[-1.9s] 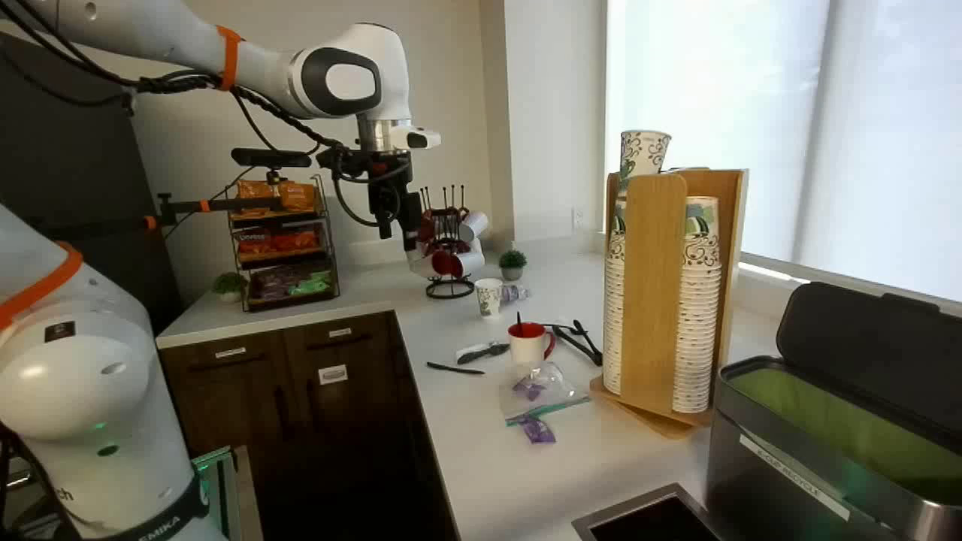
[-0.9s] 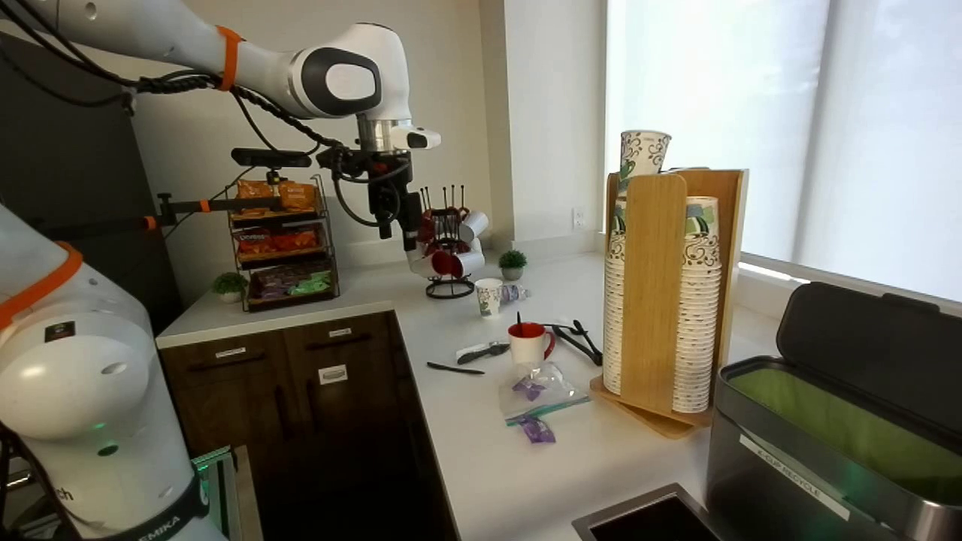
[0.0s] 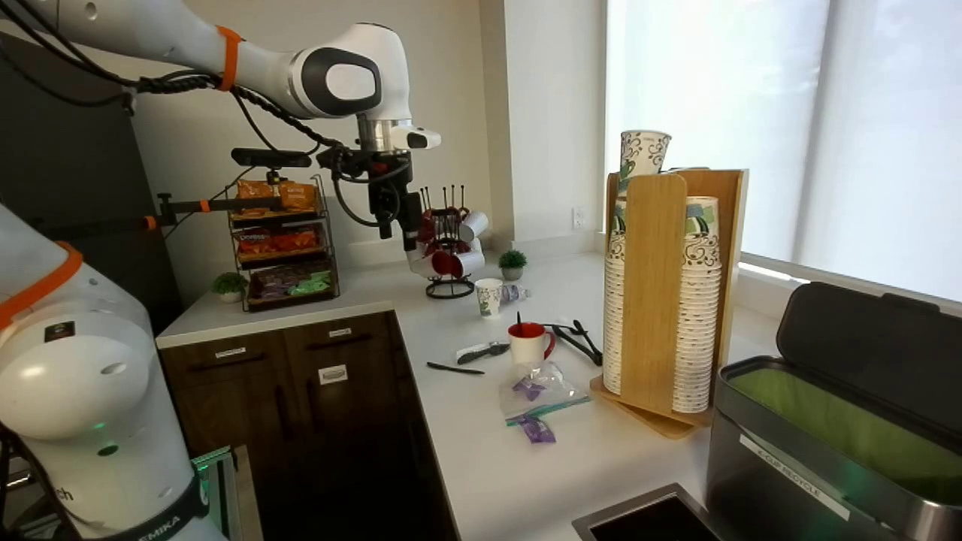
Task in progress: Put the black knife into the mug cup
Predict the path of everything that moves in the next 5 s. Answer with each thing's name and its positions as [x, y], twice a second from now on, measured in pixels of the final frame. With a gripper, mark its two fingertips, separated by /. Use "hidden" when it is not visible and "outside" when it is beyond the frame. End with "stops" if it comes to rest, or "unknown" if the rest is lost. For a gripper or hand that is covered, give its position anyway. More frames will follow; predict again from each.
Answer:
gripper: [411, 251]/[388, 240] [439, 281]/[428, 271] [439, 311]/[434, 298] [443, 328]/[445, 317] [436, 391]/[449, 381] [450, 388]/[464, 372] [457, 388]/[473, 366] [454, 394]/[469, 371] [465, 393]/[479, 369] [467, 388]/[480, 364] [470, 383]/[483, 361]

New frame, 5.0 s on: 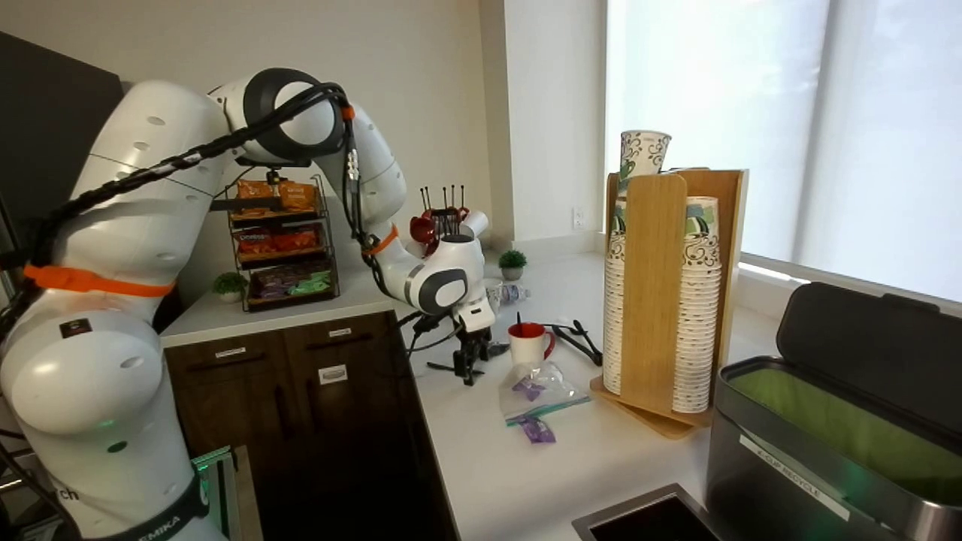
black plastic knife: [455, 368] [455, 368] [455, 368] [454, 368] [461, 361] [472, 331] [488, 298] [507, 280] [522, 278] [525, 291] [526, 309]
gripper: [470, 383]/[483, 361] [470, 381]/[485, 362] [467, 382]/[483, 364] [473, 376]/[484, 364] [480, 370]/[482, 367] [495, 337]/[498, 334] [506, 294]/[507, 290] [532, 272]/[532, 267] [547, 258]/[545, 255] [543, 272]/[541, 269] [543, 284]/[541, 282]

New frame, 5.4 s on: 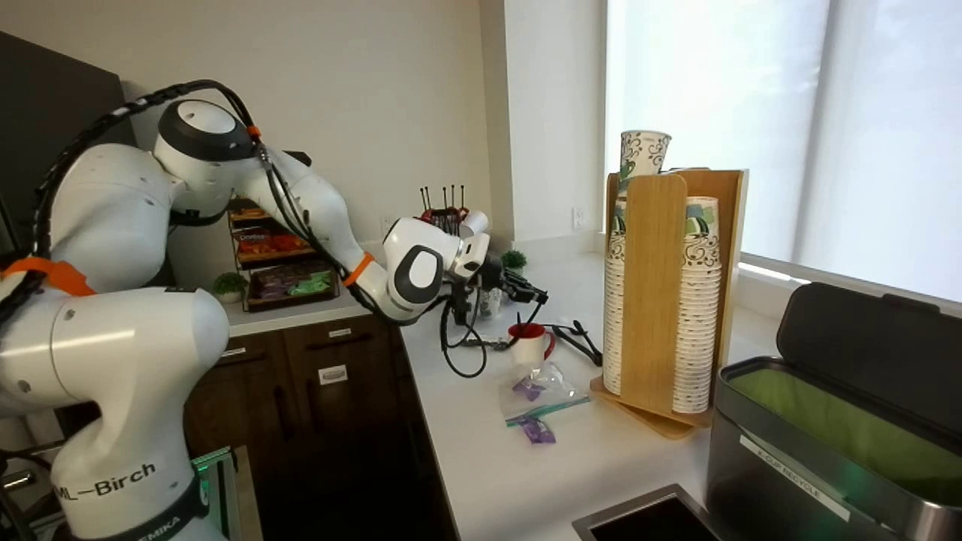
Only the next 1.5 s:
black plastic knife: [526, 323] [533, 309] [540, 307] [535, 330]
gripper: [544, 300]/[542, 298] [548, 287]/[546, 284] [554, 282]/[552, 279] [556, 289]/[550, 278]

